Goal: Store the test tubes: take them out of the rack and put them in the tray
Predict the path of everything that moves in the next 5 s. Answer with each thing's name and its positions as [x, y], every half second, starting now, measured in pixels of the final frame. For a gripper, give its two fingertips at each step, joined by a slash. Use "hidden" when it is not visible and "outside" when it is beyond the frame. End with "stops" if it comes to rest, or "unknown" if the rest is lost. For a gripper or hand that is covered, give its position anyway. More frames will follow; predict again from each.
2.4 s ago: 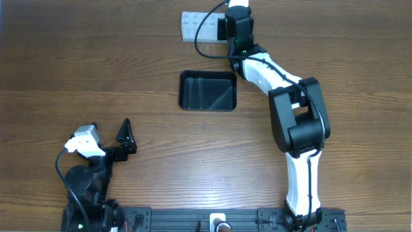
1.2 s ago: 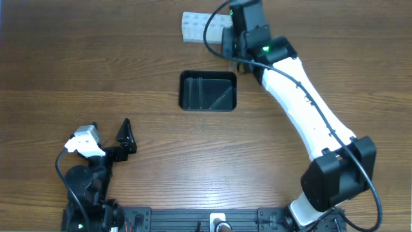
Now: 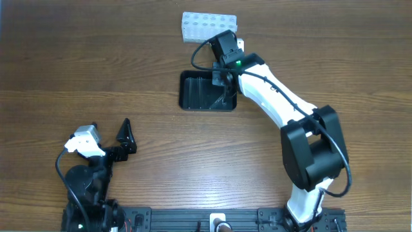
clear test tube: [221, 97] [221, 97] [219, 97] [215, 94] [213, 94] [213, 93] [216, 93] stops
right gripper: [222, 86]/[229, 86] [221, 87]/[229, 88] [221, 86]/[232, 87] [228, 82]/[246, 84] [273, 89]/[303, 92] [294, 106]/[330, 112] [289, 111]/[327, 116] [286, 115]/[325, 118] stops

